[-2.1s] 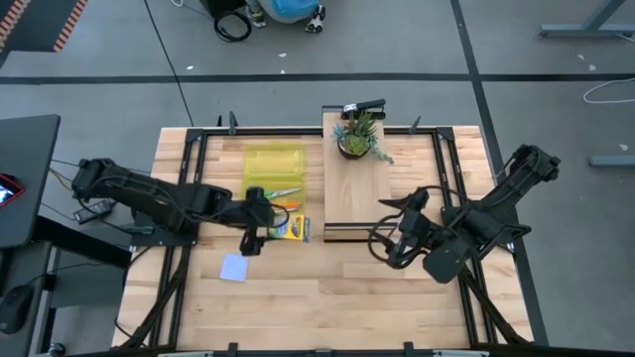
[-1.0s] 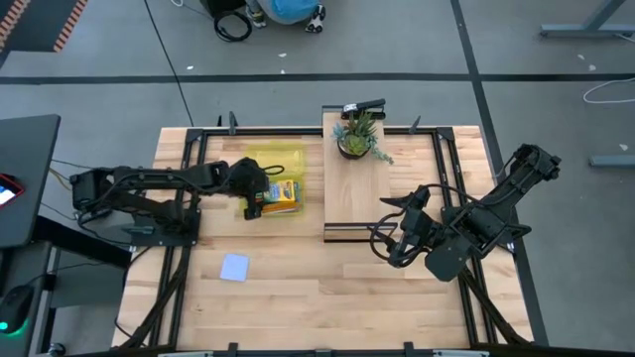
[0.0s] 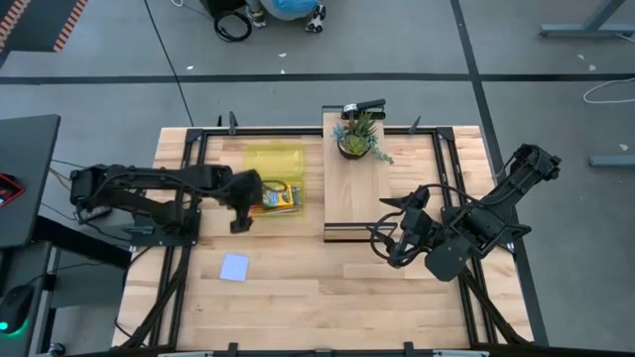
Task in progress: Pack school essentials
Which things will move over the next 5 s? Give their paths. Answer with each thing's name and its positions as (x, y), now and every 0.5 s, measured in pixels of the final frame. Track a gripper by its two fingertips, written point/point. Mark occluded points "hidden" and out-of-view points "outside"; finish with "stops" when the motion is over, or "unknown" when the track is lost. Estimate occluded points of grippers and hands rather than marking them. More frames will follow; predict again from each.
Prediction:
robot's left gripper: (254, 198)/(255, 221) (239, 240)/(235, 264) (232, 250)/(228, 276) (233, 255)/(229, 281) (232, 255)/(230, 281) (233, 256)/(231, 280) (234, 257)/(232, 279) (234, 261)/(233, 276) (229, 267)/(229, 274) (227, 267)/(227, 268) (231, 267)/(231, 268)

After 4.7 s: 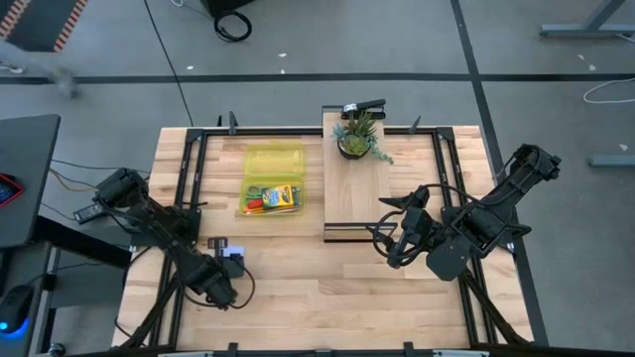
light blue sticky note pad: (232, 259) (236, 259) (239, 257) (244, 246) (253, 223) (262, 200) (264, 193) stops
robot's left gripper: (227, 267)/(227, 268) (233, 266)/(233, 266) (236, 261)/(236, 261) (239, 252)/(239, 252) (251, 225)/(251, 225) (262, 199)/(262, 199) (260, 201)/(260, 201) (259, 202)/(260, 211) (262, 202)/(263, 209) (248, 201)/(248, 202) (237, 190)/(238, 191)
robot's right gripper: (367, 227)/(379, 200) (367, 227)/(379, 200) (367, 227)/(379, 200) (367, 227)/(379, 200) (366, 225)/(379, 198) (366, 225)/(379, 198) (365, 225)/(378, 198) (365, 225)/(378, 198) (378, 214)/(391, 188) (404, 193)/(413, 172) (424, 171)/(431, 157)

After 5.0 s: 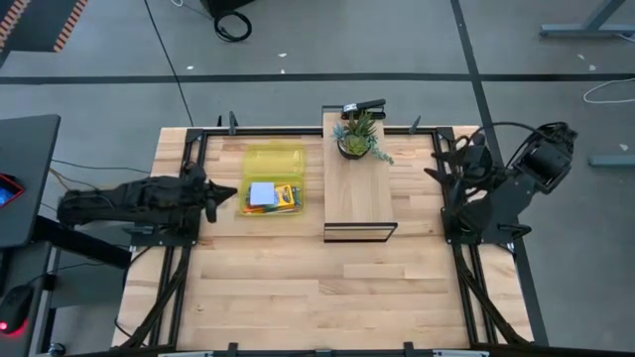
robot's right gripper: (424, 171)/(431, 157) (423, 176)/(428, 168) (424, 183)/(424, 183) (422, 190)/(422, 190) (421, 190)/(421, 190) (420, 189)/(420, 189) (420, 188)/(420, 188) (409, 194)/(409, 194) (382, 185)/(382, 185) (400, 173)/(400, 173) (403, 185)/(403, 184)

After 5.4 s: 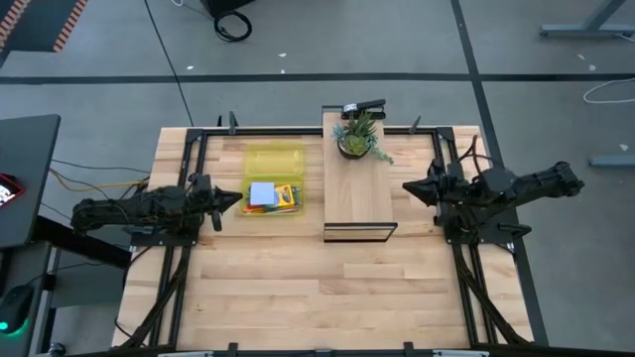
robot's left gripper: (242, 195)/(243, 197) (242, 194)/(243, 195) (247, 210)/(247, 211) (248, 213)/(248, 215) (248, 217)/(247, 219) stops
robot's right gripper: (402, 185)/(402, 185) (391, 190)/(391, 190) (390, 192)/(390, 192) (388, 197)/(388, 197) (387, 204)/(387, 203) (388, 203)/(388, 203) (403, 198)/(403, 198) (403, 200)/(403, 200) (400, 197)/(400, 196) stops

